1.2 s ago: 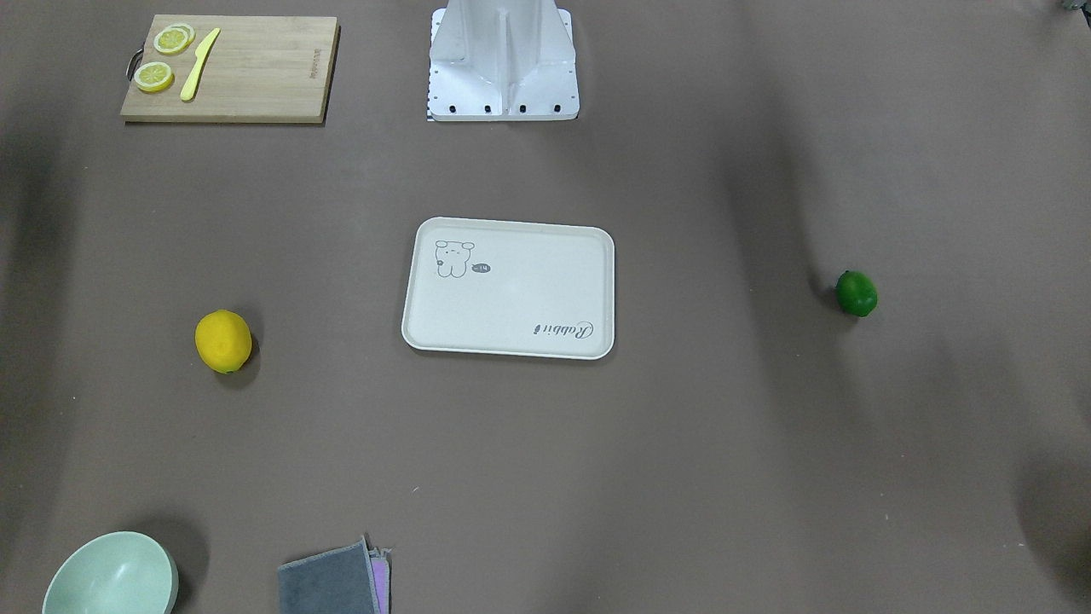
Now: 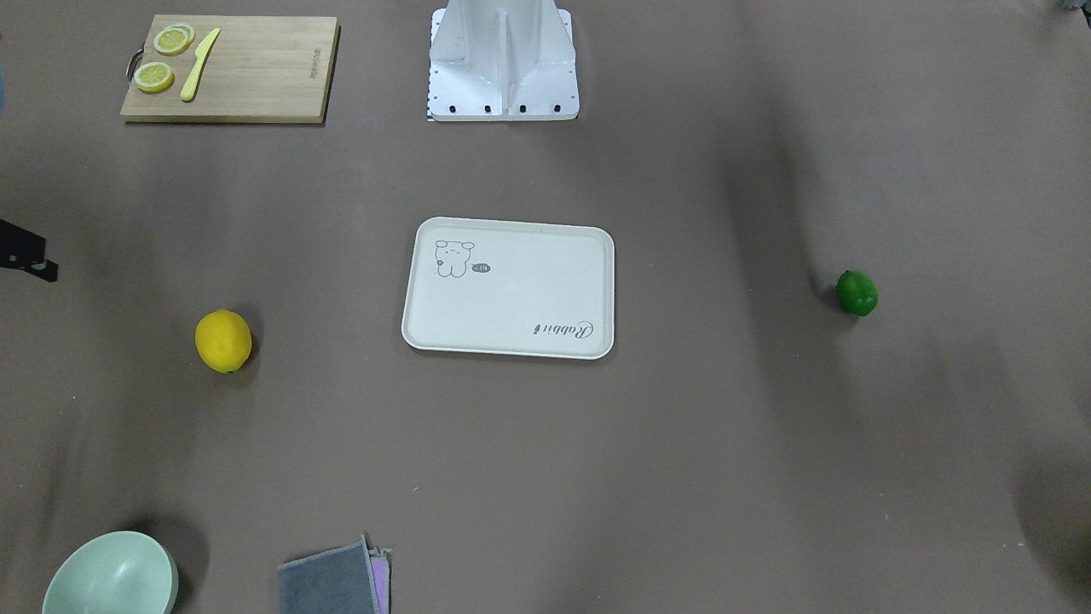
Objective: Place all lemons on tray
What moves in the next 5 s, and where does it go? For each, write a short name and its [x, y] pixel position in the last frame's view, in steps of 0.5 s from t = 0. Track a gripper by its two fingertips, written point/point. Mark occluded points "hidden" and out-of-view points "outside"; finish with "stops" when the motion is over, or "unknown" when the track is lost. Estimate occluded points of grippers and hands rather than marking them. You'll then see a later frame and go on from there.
yellow lemon: [223, 341] [223, 341] [223, 341] [223, 341] [227, 346] [232, 351] [281, 338] [371, 310] [436, 290] [451, 287] [448, 282]
green lime: [856, 293] [856, 293] [856, 293] [856, 293] [856, 293] [856, 293] [856, 294] [857, 295] [858, 292] [859, 283] [819, 264]
robot's left gripper: outside outside outside/[1048, 234] [1023, 236]/[969, 251] [935, 256]/[882, 270] [900, 265]/[846, 274] [899, 276]/[844, 282] [896, 286]/[843, 291] [878, 287]/[831, 290] [865, 276]/[837, 278] [849, 246]/[820, 247]
robot's right gripper: [55, 275]/outside [171, 283]/[101, 301] [225, 312]/[159, 336] [245, 322]/[183, 348] [253, 327]/[192, 353] [255, 341]/[212, 360] [311, 333]/[270, 358] [414, 299]/[380, 332] [457, 272]/[431, 306] [466, 262]/[433, 306] [428, 284]/[384, 336]

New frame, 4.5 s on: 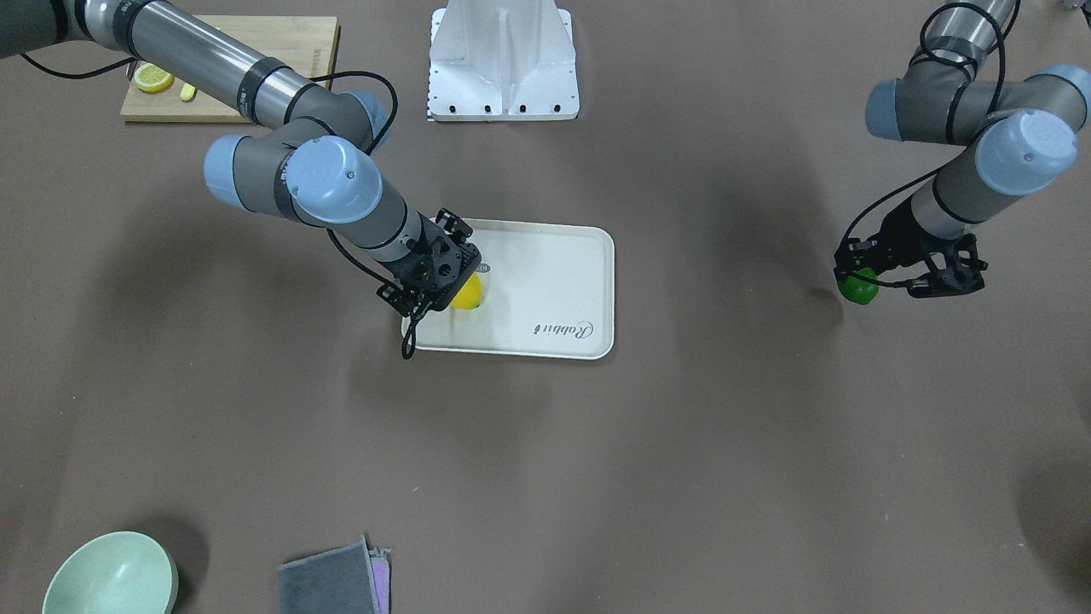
green lime: [859, 283] [817, 263] [741, 261] [645, 269] [564, 277] stops
robot's left gripper: [865, 275]/[837, 276] [847, 245]/[818, 246] [715, 244]/[685, 235] [610, 268]/[583, 254] [581, 274]/[553, 260] [592, 277]/[545, 254] [610, 291]/[558, 266] [693, 338]/[633, 314] [840, 315]/[756, 297] [1089, 293]/[987, 299] outside
robot's right gripper: [466, 262]/[432, 307] [425, 286]/[381, 338] [299, 295]/[247, 342] [198, 295]/[138, 336] [62, 323]/outside outside outside outside outside outside outside

